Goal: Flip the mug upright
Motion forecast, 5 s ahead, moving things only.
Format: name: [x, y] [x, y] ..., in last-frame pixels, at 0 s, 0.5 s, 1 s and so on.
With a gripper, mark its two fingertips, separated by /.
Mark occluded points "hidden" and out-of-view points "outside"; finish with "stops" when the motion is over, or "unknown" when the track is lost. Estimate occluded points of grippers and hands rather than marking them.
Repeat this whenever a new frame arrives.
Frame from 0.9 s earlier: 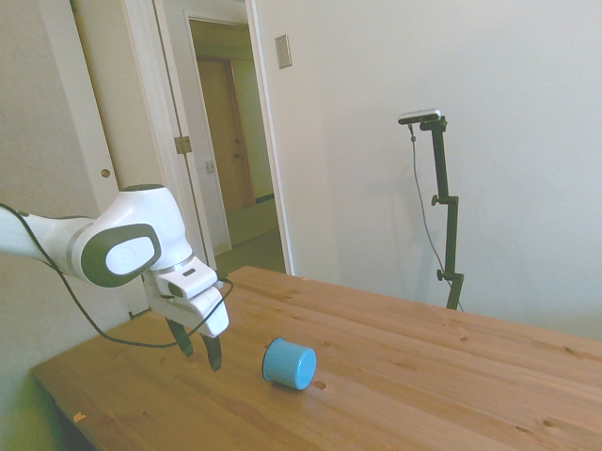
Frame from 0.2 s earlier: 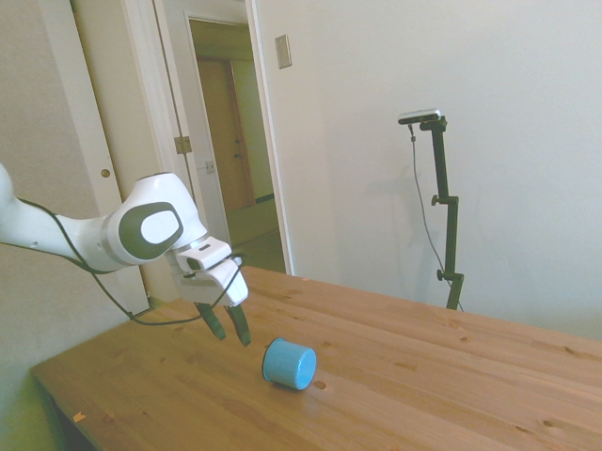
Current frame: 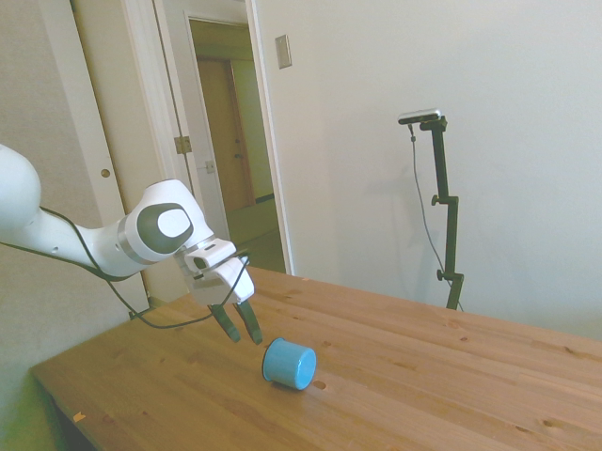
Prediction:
blue mug: [289, 364] [289, 364] [289, 364] [289, 364] [289, 364] [290, 364] [291, 364] [292, 364] [287, 359] [280, 351] [270, 331]
gripper: [257, 339]/[238, 338] [265, 336]/[248, 340] [283, 333]/[266, 345] [290, 333]/[277, 348] [291, 332]/[280, 347] [299, 340]/[287, 355] [299, 341]/[289, 356] [296, 345]/[290, 354] [292, 345]/[291, 347] [285, 346]/[285, 346] [278, 313]/[278, 313]

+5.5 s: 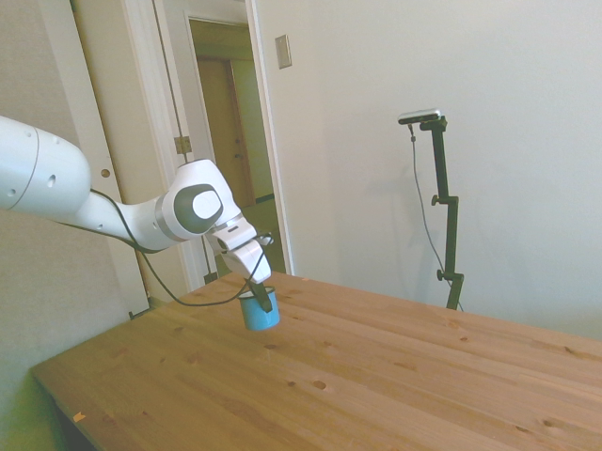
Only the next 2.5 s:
blue mug: [260, 308] [253, 321] [257, 325] stops
gripper: [268, 308]/[268, 308] [260, 323]/[260, 323] [259, 327]/[259, 327] [262, 333]/[262, 333] [260, 333]/[260, 333] [262, 323]/[261, 318]

